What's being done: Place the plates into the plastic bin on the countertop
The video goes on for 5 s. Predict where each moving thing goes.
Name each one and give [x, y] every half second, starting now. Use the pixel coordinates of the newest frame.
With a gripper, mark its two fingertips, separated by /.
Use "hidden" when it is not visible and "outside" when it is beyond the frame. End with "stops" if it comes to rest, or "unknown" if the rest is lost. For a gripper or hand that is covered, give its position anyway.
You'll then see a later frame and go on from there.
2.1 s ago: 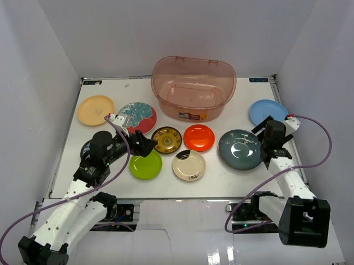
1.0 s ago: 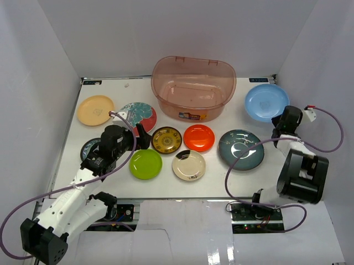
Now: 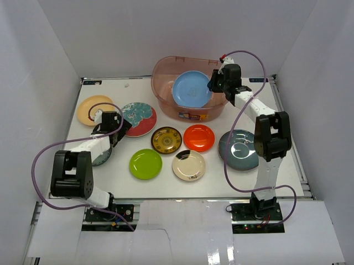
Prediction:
light blue plate: [192, 89] [193, 100] [192, 99] [192, 99] [192, 99] [192, 99] [192, 99] hidden hidden hidden hidden
pale yellow plate: [96, 110] [96, 110] [98, 104] [112, 89] [177, 60] [202, 80] [199, 93] [194, 98] stops
large dark teal plate: [241, 150] [241, 150] [241, 150] [241, 150] [241, 150] [241, 150] [240, 148] [242, 138] [261, 121] [239, 86] [202, 82]
robot's left gripper: [118, 138]/[128, 126] [93, 129]/[98, 114] [93, 119]/[94, 116] [91, 103]/[91, 103] [162, 71]/[162, 71] [184, 83]/[184, 83] [181, 85]/[190, 83] [148, 87]/[163, 83] [115, 126]/[126, 114] [109, 125]/[119, 112] [112, 124]/[121, 114]
robot's right gripper: [208, 85]/[212, 85] [200, 88]/[213, 88] [199, 105]/[210, 103] [220, 110]/[227, 112] [252, 118]/[259, 124] [258, 142]/[268, 152] [256, 147]/[263, 155] [254, 147]/[254, 147] [281, 127]/[281, 128] [267, 83]/[267, 83] [214, 67]/[214, 67]

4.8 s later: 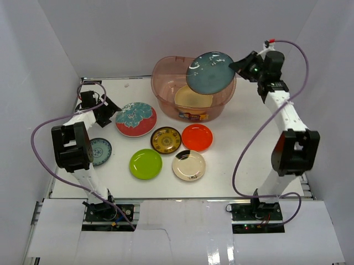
large dark teal plate: [211, 73] [194, 92] [193, 98] stops
red plate with teal flower: [136, 119] [136, 119] [136, 119] [134, 116] [140, 101] [170, 88] [192, 90] [189, 94] [183, 98] [187, 98] [187, 98]
robot's left gripper: [111, 121]/[120, 110] [115, 123]/[123, 114] [117, 124]/[123, 118] [121, 122]/[122, 120] [111, 101]/[111, 100] [160, 79]/[161, 78] [177, 86]/[178, 85] [172, 88]/[184, 82] [164, 69]/[179, 68] [158, 93]/[172, 91] [126, 151]/[139, 144]
robot's right gripper: [230, 65]/[230, 65] [208, 82]/[208, 82] [199, 77]/[211, 80] [206, 73]/[220, 73] [221, 130]/[221, 130] [221, 140]/[221, 140] [221, 144]/[222, 144] [212, 149]/[223, 149] [203, 167]/[214, 166] [200, 166]/[210, 165] [199, 164]/[199, 164]

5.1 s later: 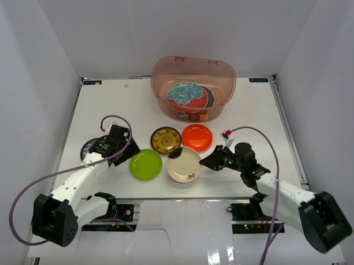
cream plate with black patch: [184, 165] [189, 90] [192, 98] [189, 94] stops
lime green plate: [145, 164] [145, 164] [149, 158] [147, 143] [170, 90] [189, 87] [191, 91] stops
orange plate: [197, 137] [197, 137] [199, 137] [199, 137] [199, 137] [199, 137] [201, 139] [201, 109] [195, 94] [191, 92] [190, 91]
yellow patterned plate with brown rim: [166, 140] [166, 140] [168, 133] [169, 131] [169, 131] [169, 131] [169, 131] [169, 131] [169, 131] [170, 130] [167, 127]
robot's left gripper: [124, 159]/[138, 151] [126, 177]/[138, 166] [136, 165]/[136, 165] [133, 149]/[133, 149] [156, 92]/[156, 92] [179, 83]/[179, 83] [176, 86]/[187, 82] [148, 115]/[161, 111] [148, 140]/[159, 134] [155, 130]/[157, 129] [149, 134]/[149, 134]
robot's right gripper: [200, 161]/[200, 161] [206, 91]/[206, 91] [201, 93]/[206, 93] [212, 104]/[221, 104] [210, 144]/[221, 146] [208, 142]/[212, 144] [213, 143]/[213, 143] [218, 115]/[218, 115] [206, 87]/[207, 88] [203, 91]/[212, 93] [211, 136]/[220, 136]

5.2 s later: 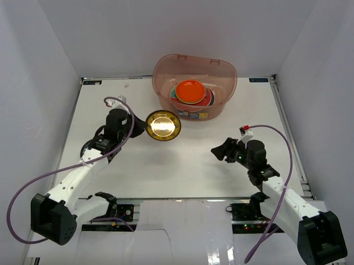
yellow patterned plate with brown rim: [163, 125] [183, 87] [189, 87] [191, 89] stops
small blue patterned plate: [96, 152] [96, 152] [96, 152] [96, 152] [96, 152] [96, 153] [114, 151] [164, 108] [186, 87] [190, 91] [190, 91]
robot's left gripper: [147, 124]/[147, 124] [168, 84]/[168, 84] [169, 84]/[182, 78] [139, 87]/[155, 86] [128, 119]/[144, 120] [129, 125]/[144, 127] [124, 121]/[141, 122] [110, 113]/[129, 112] [121, 118]/[139, 117] [117, 111]/[136, 109] [111, 116]/[128, 115]
robot's right gripper: [211, 149]/[220, 150] [208, 156]/[216, 156] [198, 162]/[206, 161] [154, 155]/[162, 152] [118, 153]/[126, 150] [108, 150]/[113, 149] [124, 154]/[124, 154] [186, 96]/[186, 96] [198, 87]/[208, 89] [215, 89]/[229, 87] [234, 128]/[250, 123]

